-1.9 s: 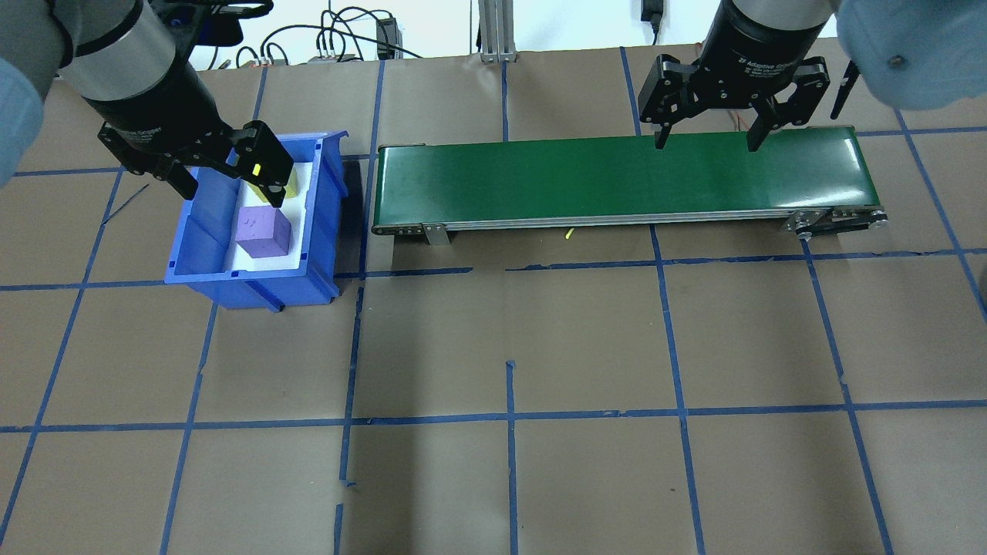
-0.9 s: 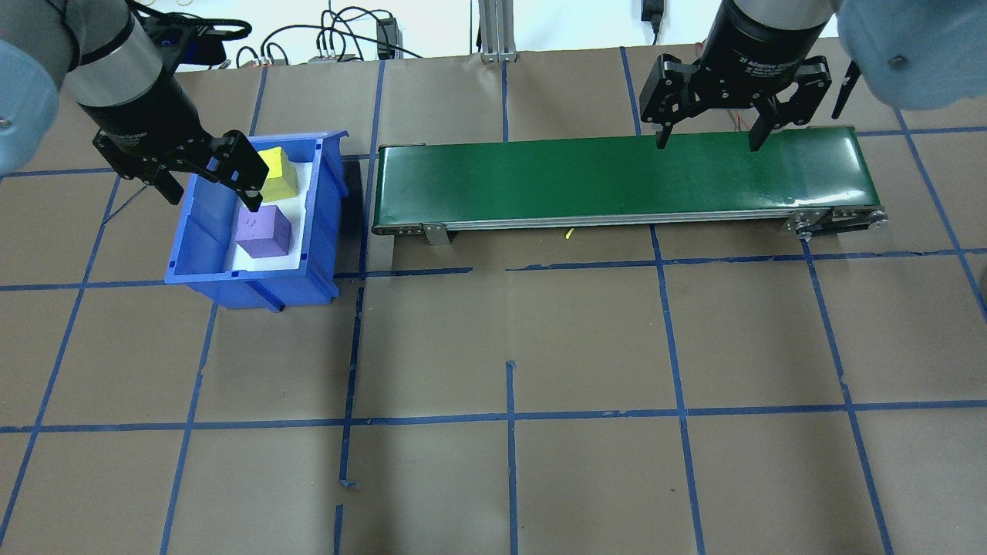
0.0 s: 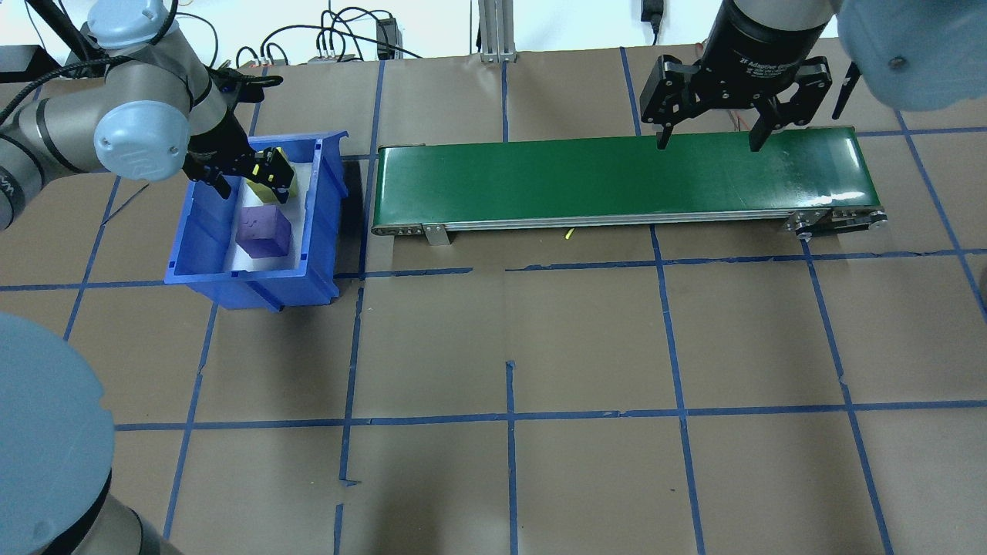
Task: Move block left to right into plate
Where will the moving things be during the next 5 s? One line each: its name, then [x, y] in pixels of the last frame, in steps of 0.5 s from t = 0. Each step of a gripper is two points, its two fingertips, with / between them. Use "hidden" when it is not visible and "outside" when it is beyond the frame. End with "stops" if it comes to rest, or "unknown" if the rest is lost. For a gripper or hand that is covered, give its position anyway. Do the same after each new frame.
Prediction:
purple block: [262, 231] [262, 231] [265, 231] [257, 214] [292, 183] [373, 170] [400, 170] [422, 173] [444, 173] [463, 173] [485, 171]
left gripper: [225, 196]/[284, 200] [235, 210]/[292, 216] [242, 216]/[286, 223] [230, 197]/[277, 206] [262, 165]/[312, 174] [347, 153]/[393, 162] [376, 154]/[421, 162] [382, 156]/[441, 156] [333, 141]/[398, 138] [264, 139]/[327, 134] [223, 156]/[282, 151]
right gripper: [662, 148]/[754, 150] [662, 148]/[754, 150] [662, 148]/[754, 150] [662, 148]/[754, 150] [662, 148]/[754, 150] [662, 148]/[754, 150] [662, 150]/[754, 152] [660, 156]/[753, 157] [664, 157]/[757, 160] [707, 149]/[799, 157] [796, 144]/[890, 162]

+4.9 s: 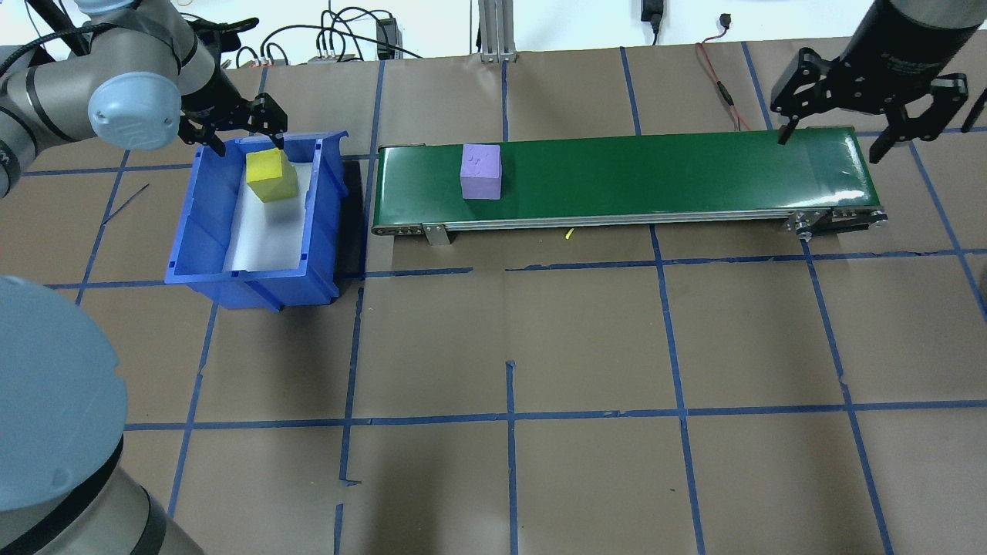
purple block: [481, 171] [501, 171] [522, 170] [543, 169] [563, 167] [583, 166] [603, 166] [622, 166] [643, 164] [662, 163] [681, 162]
yellow block: [271, 174] [267, 176] [270, 175] [257, 159] [279, 147] [349, 143] [398, 151] [409, 166] [420, 174] [437, 174] [455, 173]
left gripper: [220, 153]/[281, 148] [234, 169]/[290, 161] [242, 169]/[290, 168] [227, 150]/[277, 155] [248, 134]/[301, 143] [320, 129]/[371, 142] [373, 137]/[419, 151] [384, 152]/[428, 165] [383, 156]/[435, 166] [317, 144]/[385, 148] [219, 161]/[301, 162]
right gripper: [780, 142]/[873, 160] [865, 151]/[962, 171] [878, 114]/[972, 129] [849, 84]/[928, 95] [814, 96]/[880, 106] [785, 140]/[844, 154] [767, 172]/[825, 187] [769, 162]/[826, 175] [774, 142]/[829, 154] [762, 135]/[817, 146] [724, 133]/[779, 146]

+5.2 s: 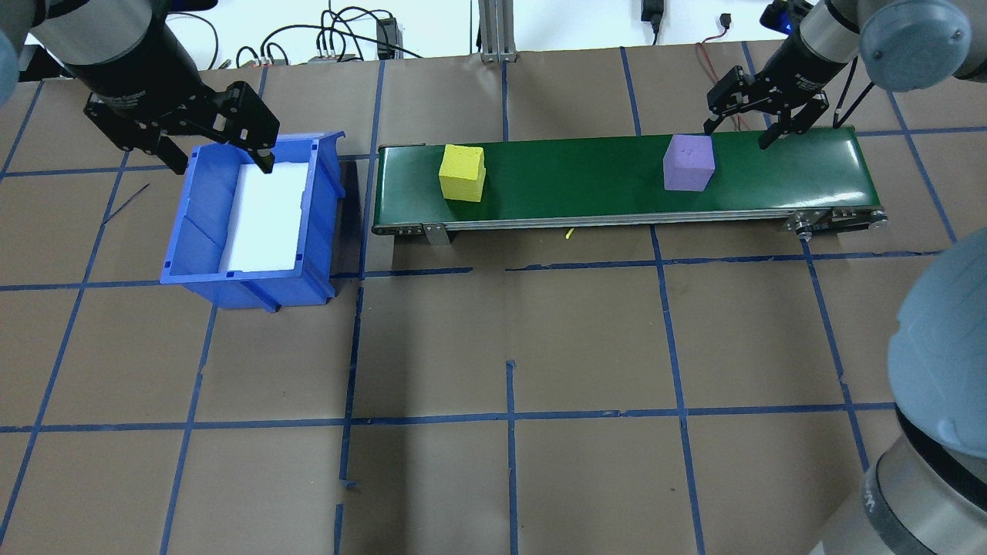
purple block: [688, 162] [707, 162] [723, 161] [738, 162] [766, 157] [875, 172] hidden hidden hidden hidden hidden
yellow block: [463, 173] [481, 173] [500, 171] [519, 171] [538, 170] [559, 170] [579, 168] [597, 168] [617, 167] [638, 165] [656, 165]
left gripper: [180, 171]/[268, 171] [180, 191]/[270, 192] [178, 203]/[270, 202] [175, 204]/[267, 201] [172, 200]/[265, 197] stops
right gripper: [708, 133]/[762, 146] [699, 136]/[753, 150] [699, 146]/[755, 157] [708, 157]/[766, 160] [743, 159]/[796, 154] [855, 178]/[911, 167] outside outside outside outside outside

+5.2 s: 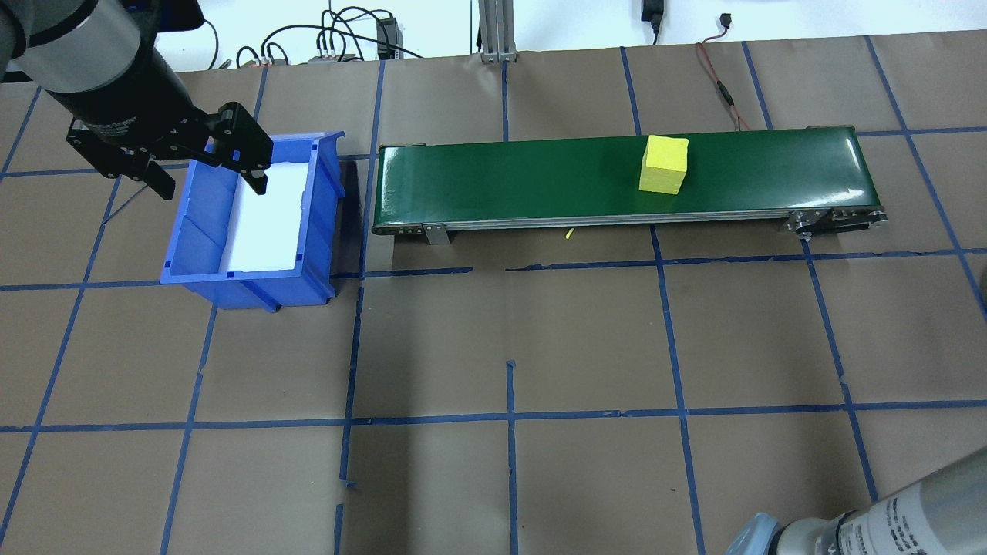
yellow block: [663, 165] [684, 163] [706, 162] [726, 162] [749, 161] [757, 162] [761, 164] [777, 166] [890, 197] hidden hidden
right gripper: outside [859, 154]/[922, 146] [767, 139]/[827, 146] [741, 133]/[795, 150] [734, 139]/[787, 157] [733, 147]/[786, 160] [735, 159]/[791, 163] [753, 174]/[811, 167] [865, 204]/[928, 188] outside outside

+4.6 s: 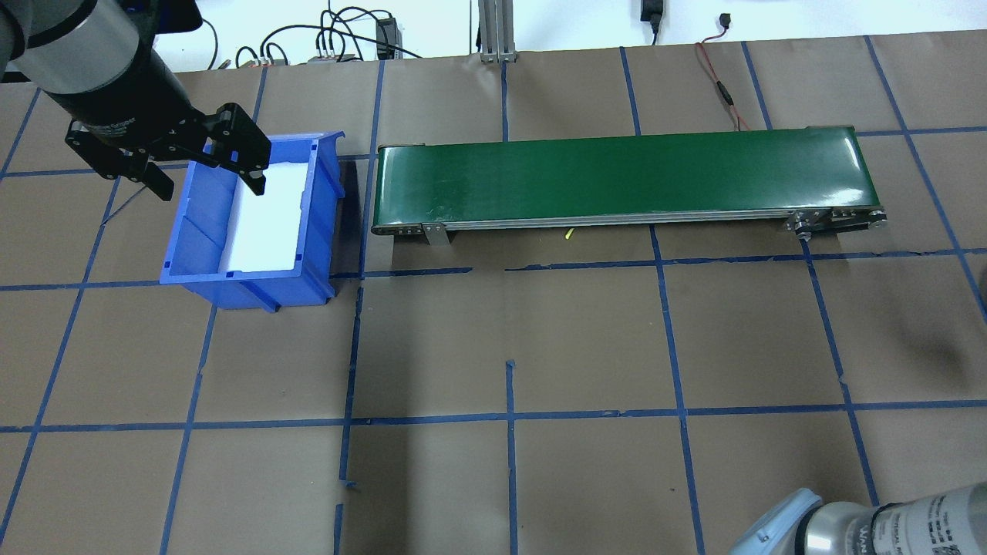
right gripper: outside outside outside outside outside outside outside [790, 46]/[879, 0] [723, 58]/[821, 3] [692, 98]/[790, 70] [684, 142]/[783, 135]

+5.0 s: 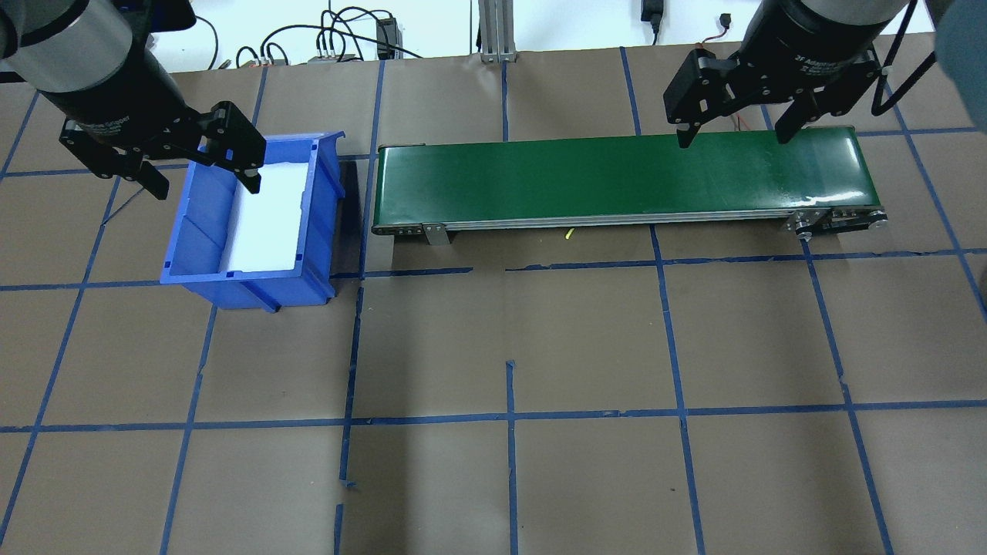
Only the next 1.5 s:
right gripper: [683, 146]/[782, 140] [684, 154]/[785, 154] [698, 170]/[802, 169] [702, 176]/[806, 174]

